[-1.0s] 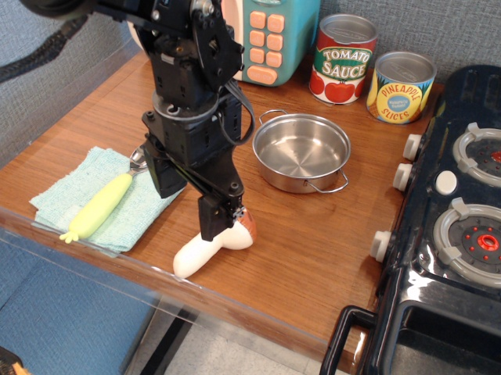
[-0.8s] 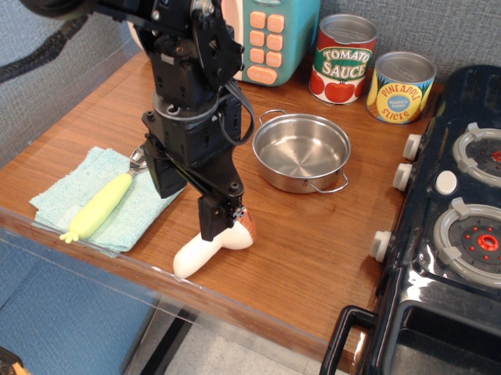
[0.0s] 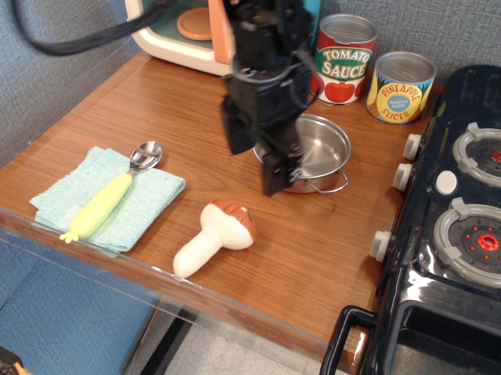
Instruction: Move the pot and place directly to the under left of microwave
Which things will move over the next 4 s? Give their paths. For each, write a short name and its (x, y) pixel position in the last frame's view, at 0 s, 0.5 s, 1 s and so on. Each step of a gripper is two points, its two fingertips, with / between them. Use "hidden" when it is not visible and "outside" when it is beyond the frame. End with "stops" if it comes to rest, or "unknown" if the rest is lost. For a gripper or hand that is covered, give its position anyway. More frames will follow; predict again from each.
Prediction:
small steel pot: (301, 152) (301, 152) (301, 152) (300, 146) (290, 116) (183, 79) (110, 83) (116, 96) (118, 100)
black robot gripper: (238, 152)/(273, 194) (309, 133)/(352, 165) (324, 154)/(369, 184) (324, 157)/(353, 177) (322, 133)/(330, 138) (217, 95)/(225, 100) (142, 97)/(149, 102) (145, 111)/(153, 115) (131, 92)/(162, 105)

